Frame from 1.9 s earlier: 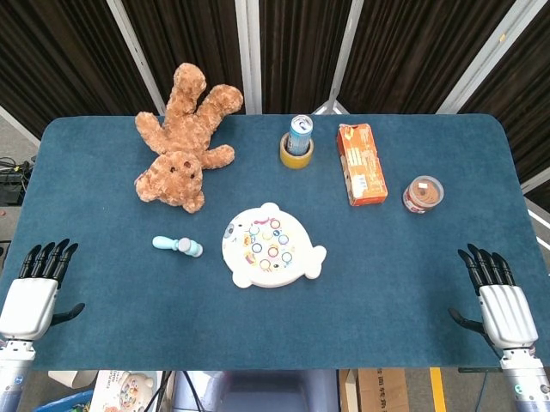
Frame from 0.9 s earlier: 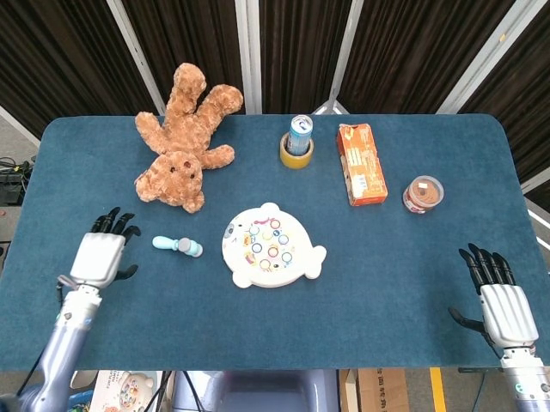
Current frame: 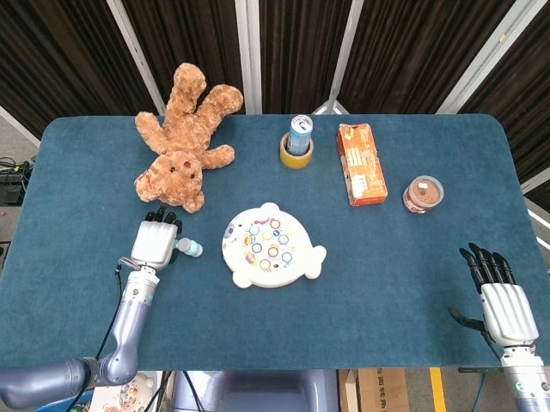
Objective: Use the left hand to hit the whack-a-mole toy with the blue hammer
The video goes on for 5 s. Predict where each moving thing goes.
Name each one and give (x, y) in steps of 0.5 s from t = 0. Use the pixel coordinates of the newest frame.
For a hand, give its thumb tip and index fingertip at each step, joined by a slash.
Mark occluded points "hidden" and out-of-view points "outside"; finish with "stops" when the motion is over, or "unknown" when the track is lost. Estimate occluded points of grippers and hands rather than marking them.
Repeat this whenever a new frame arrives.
light blue toy hammer: (178, 245) (178, 245) (178, 245) (181, 243) (191, 237) (217, 224) (245, 215) (242, 218) stops
left robot hand: (174, 255)/(180, 230) (178, 256)/(184, 232) (180, 254)/(186, 234) (183, 252)/(188, 234) (191, 247)/(196, 231) (216, 236)/(221, 220) (244, 226)/(249, 211) (242, 228)/(247, 215) stops

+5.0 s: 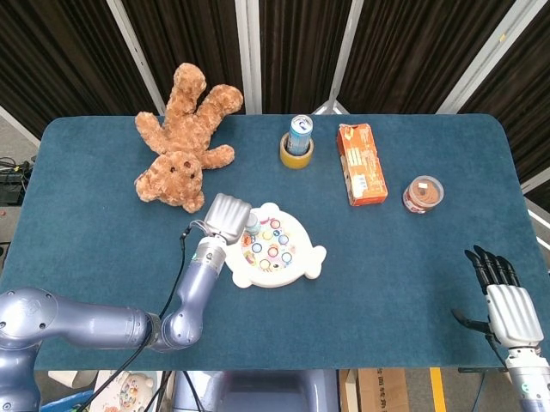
light blue toy hammer: (241, 219) (248, 218) (252, 223) (254, 226) (249, 225) (215, 229) (170, 243) (167, 251) (170, 259) (169, 260) (169, 254)
left robot hand: (241, 228)/(246, 215) (248, 228)/(253, 214) (252, 233)/(258, 220) (254, 235)/(259, 222) (249, 235)/(254, 221) (214, 241)/(220, 224) (168, 256)/(175, 237) (165, 264)/(173, 245) (167, 269)/(177, 251) (168, 269)/(178, 249) (170, 265)/(178, 241)

